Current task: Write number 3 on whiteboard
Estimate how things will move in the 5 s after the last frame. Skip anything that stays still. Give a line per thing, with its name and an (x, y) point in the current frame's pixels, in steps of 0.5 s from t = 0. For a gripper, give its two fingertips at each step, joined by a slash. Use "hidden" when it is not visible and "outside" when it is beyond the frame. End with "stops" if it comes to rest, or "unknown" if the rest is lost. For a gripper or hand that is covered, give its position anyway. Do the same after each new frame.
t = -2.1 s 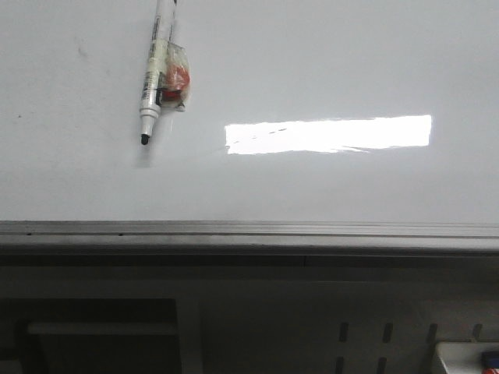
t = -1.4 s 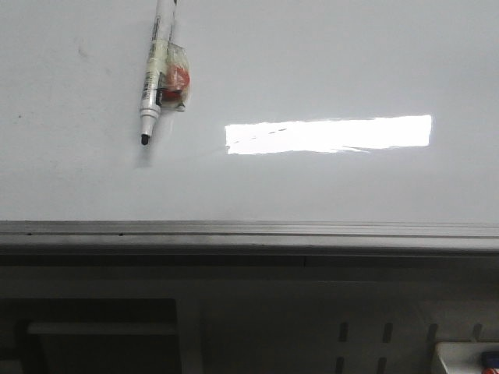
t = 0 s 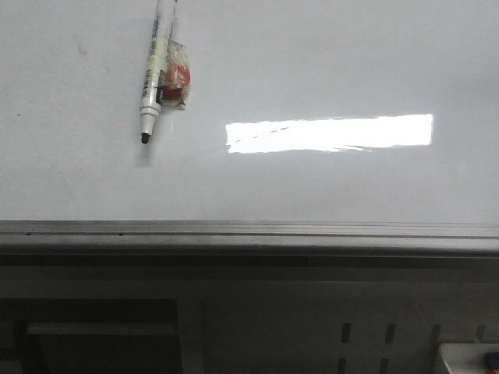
white marker with taped red magnet: (160, 64) (161, 64) (161, 63) (146, 30) (128, 3) (98, 0) (90, 0) (110, 1) (203, 0) (246, 2) (285, 9)
left black gripper: outside outside (171, 90)/(126, 105) (147, 57)/(115, 61) (121, 28)/(99, 23) (92, 18)/(70, 14) (78, 25)/(56, 20) (73, 30)/(51, 23) outside outside outside

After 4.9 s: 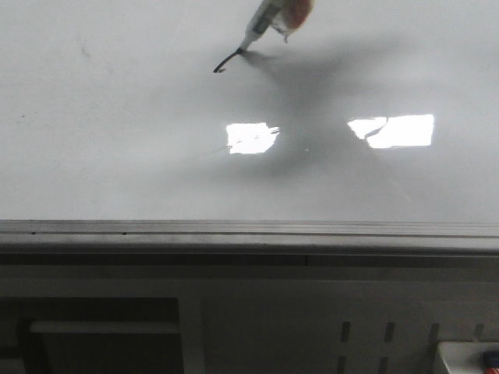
white marker with taped red magnet: (281, 3) (301, 32) (297, 55) (284, 116) (277, 153) hidden hidden hidden hidden hidden hidden
right black gripper: outside (285, 12)/(306, 12) (277, 34)/(300, 35) (262, 97)/(287, 96) (253, 134)/(279, 133) outside outside outside outside outside outside

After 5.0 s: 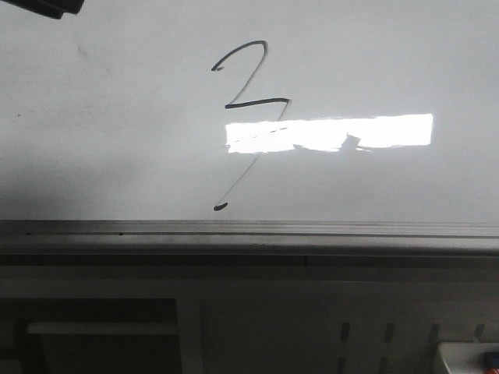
white marker with taped red magnet: hidden (136, 16) (150, 23) (130, 8) (133, 19) (156, 65) stops
left black gripper: (80, 6)/(59, 13) (166, 82)/(144, 90) (180, 81)/(161, 90) (161, 62)/(144, 71) (162, 64)/(141, 74) (174, 62)/(131, 76) (183, 57)/(125, 76) (176, 55)/(111, 79) outside outside outside

